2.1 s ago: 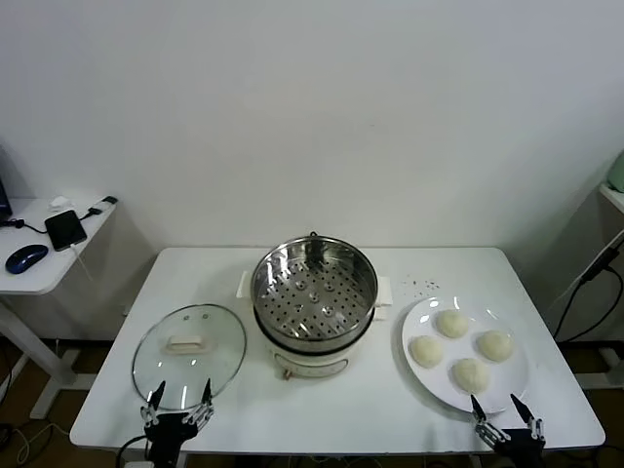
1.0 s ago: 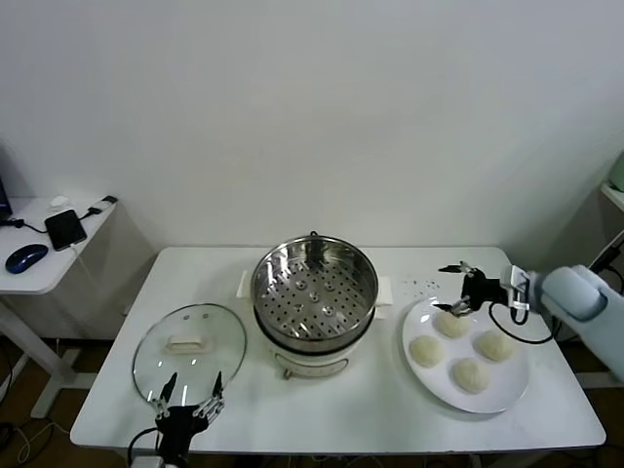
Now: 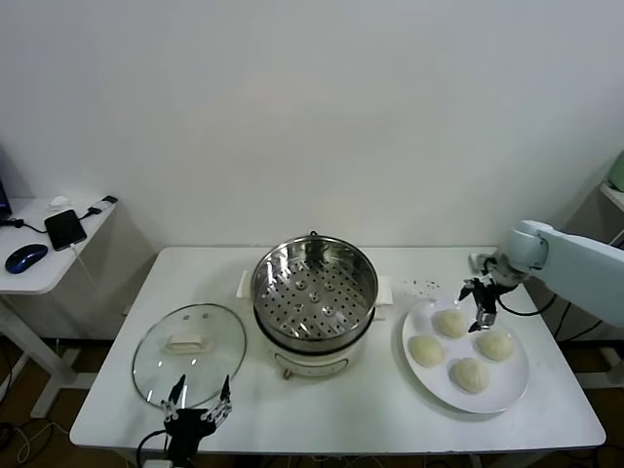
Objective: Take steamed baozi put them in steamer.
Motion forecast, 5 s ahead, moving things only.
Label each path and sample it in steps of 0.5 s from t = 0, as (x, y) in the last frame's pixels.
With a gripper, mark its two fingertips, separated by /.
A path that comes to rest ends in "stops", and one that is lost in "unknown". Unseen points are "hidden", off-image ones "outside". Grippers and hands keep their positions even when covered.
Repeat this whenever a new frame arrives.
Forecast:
white baozi: (451, 323) (450, 323) (447, 299) (391, 255) (336, 261) (323, 270) (320, 271) stops
robot's left gripper: (185, 376)/(228, 375) (187, 377)/(229, 377) (193, 376)/(236, 376) (202, 375)/(244, 376) (206, 377)/(249, 379) (206, 375)/(249, 377) (211, 375)/(254, 377) (214, 371)/(257, 374) (210, 368)/(253, 370) (207, 373)/(250, 374) (205, 373)/(248, 374)
robot's right gripper: (461, 304)/(468, 336) (453, 310)/(458, 336) (440, 275)/(448, 301) (347, 235)/(373, 257) (315, 265)/(346, 271) (304, 268)/(334, 274) (303, 258)/(337, 267) (404, 231)/(435, 256) (454, 311)/(469, 348) (439, 332)/(448, 367) (428, 334)/(435, 365)

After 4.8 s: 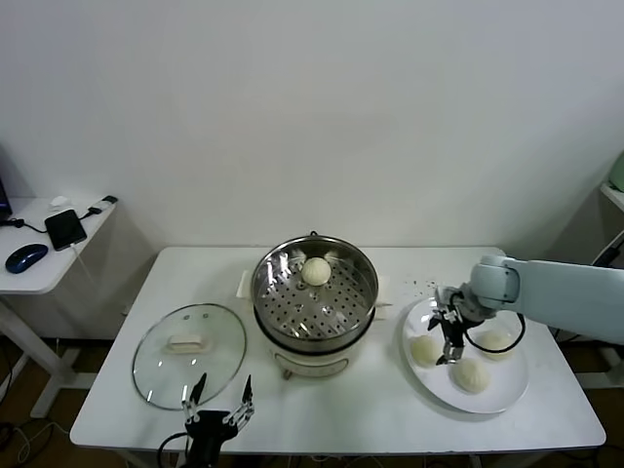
white baozi: (426, 351) (426, 350) (426, 331) (403, 254) (317, 266) (291, 289) (283, 293) stops
robot's left gripper: (206, 374)/(249, 375) (206, 374)/(250, 375) (214, 374)/(257, 375) (217, 367)/(260, 370) (212, 361)/(255, 364) (214, 362)/(257, 364) (214, 362)/(257, 364) (215, 358)/(258, 360) (214, 359)/(257, 361) (212, 364)/(255, 365) (212, 365)/(256, 367)
robot's right gripper: (429, 331)/(436, 365) (429, 334)/(436, 362) (428, 304)/(437, 331) (383, 236)/(390, 264) (312, 259)/(317, 287) (290, 277)/(293, 304) (288, 270)/(293, 303) (392, 246)/(404, 280) (475, 320)/(489, 357) (474, 348)/(484, 386) (470, 355)/(478, 392)

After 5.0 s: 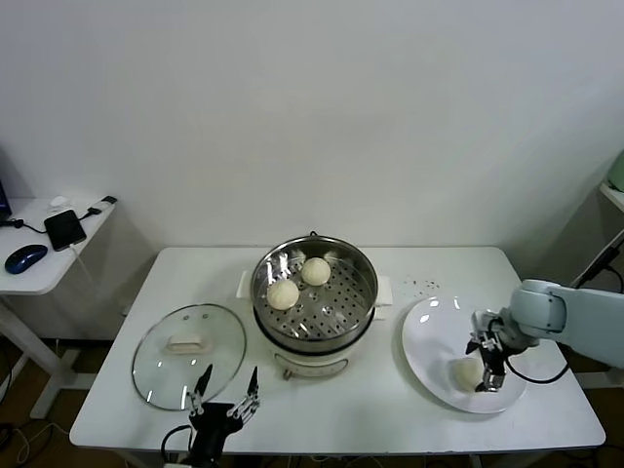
white baozi: (471, 374) (469, 367) (442, 312) (349, 264) (320, 318) (311, 323) stops
white baozi: hidden hidden (495, 344) (495, 344) (495, 344) (495, 344) (495, 344) (495, 344) (495, 344) (494, 342) (486, 328)
robot's right gripper: (470, 355)/(478, 392) (467, 357)/(474, 387) (429, 265)/(443, 293) (326, 268)/(356, 285) (301, 317)/(334, 325) (294, 315)/(333, 324) (385, 243)/(418, 269) (488, 288)/(506, 323) (500, 322)/(514, 357) (495, 329)/(507, 363) (486, 319)/(496, 347)

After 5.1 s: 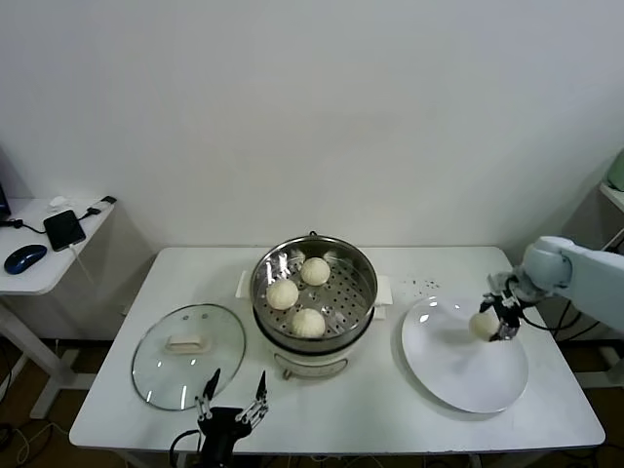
white baozi: (485, 326) (403, 259) (355, 272) (345, 295) stops
robot's left gripper: (220, 369)/(264, 371) (222, 365)/(266, 368) (219, 364)/(263, 367) (221, 365)/(264, 367) (219, 363)/(263, 365) (213, 354)/(257, 356) (199, 344)/(243, 347) (169, 336)/(215, 343) (157, 336)/(187, 352) (168, 337)/(182, 354) (172, 323)/(181, 341)
robot's right gripper: (480, 307)/(490, 335) (398, 235)/(404, 264) (350, 266)/(356, 294) (344, 279)/(350, 311) (332, 251)/(335, 285) (380, 166)/(360, 194) (431, 204)/(400, 221) (463, 313)/(430, 319) (480, 347)/(444, 347) (489, 356)/(452, 355) (493, 360)/(455, 359)

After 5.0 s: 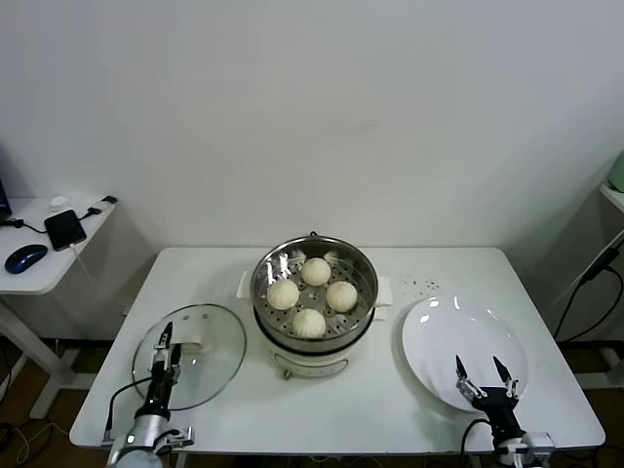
glass lid with white handle: (189, 356) (189, 356) (176, 335) (163, 314) (216, 280) (292, 280) (307, 284) (316, 287) stops
robot's left gripper: (172, 323)/(181, 341) (178, 327)/(182, 335) (172, 324)/(173, 326) (145, 287)/(147, 289) (200, 249)/(201, 252) (277, 247)/(278, 249) (313, 251)/(314, 254) (307, 253)/(307, 256) (304, 258)/(305, 260) (304, 251)/(307, 265) (286, 249)/(305, 277)
robot's right gripper: (493, 360)/(455, 359) (490, 360)/(453, 358) (493, 357)/(455, 356) (497, 354)/(458, 352) (500, 351)/(460, 351) (506, 355)/(467, 354) (515, 358)/(475, 355) (513, 356)/(472, 352) (510, 355)/(469, 352) (505, 351)/(465, 349) (497, 351)/(457, 349)

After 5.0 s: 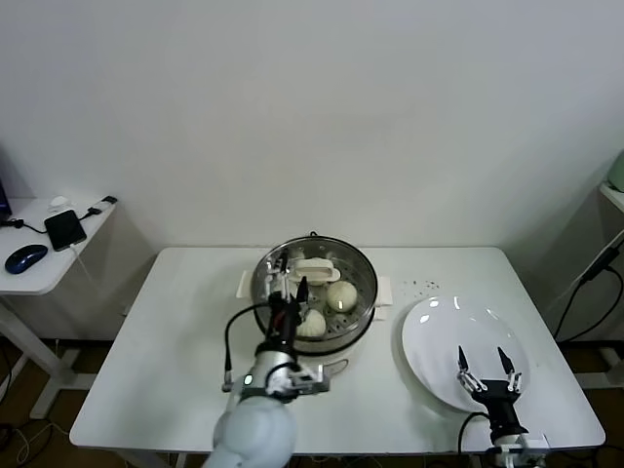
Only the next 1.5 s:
robot's left gripper: (286, 249)/(305, 277) (189, 266)/(232, 281) (165, 318)/(205, 319) (158, 333)/(198, 332)

